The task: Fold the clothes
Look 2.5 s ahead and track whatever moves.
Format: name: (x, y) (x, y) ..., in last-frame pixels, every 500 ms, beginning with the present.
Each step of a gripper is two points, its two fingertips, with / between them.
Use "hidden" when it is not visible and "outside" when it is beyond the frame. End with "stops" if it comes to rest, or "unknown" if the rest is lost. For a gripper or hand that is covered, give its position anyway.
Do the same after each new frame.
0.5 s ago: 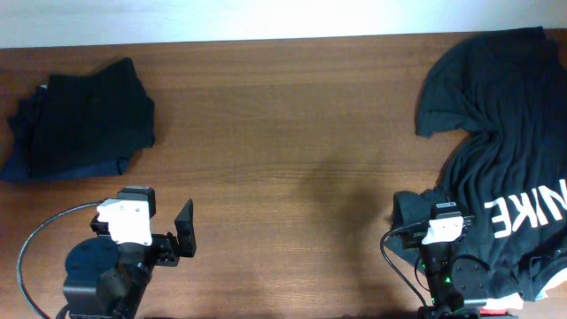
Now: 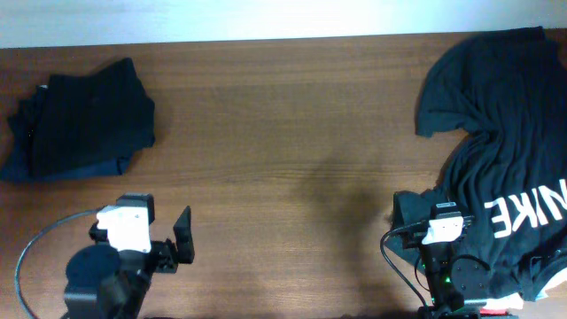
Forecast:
robot's left gripper: (131, 209)/(186, 210) (137, 198)/(187, 195) (152, 202)/(200, 203) stops

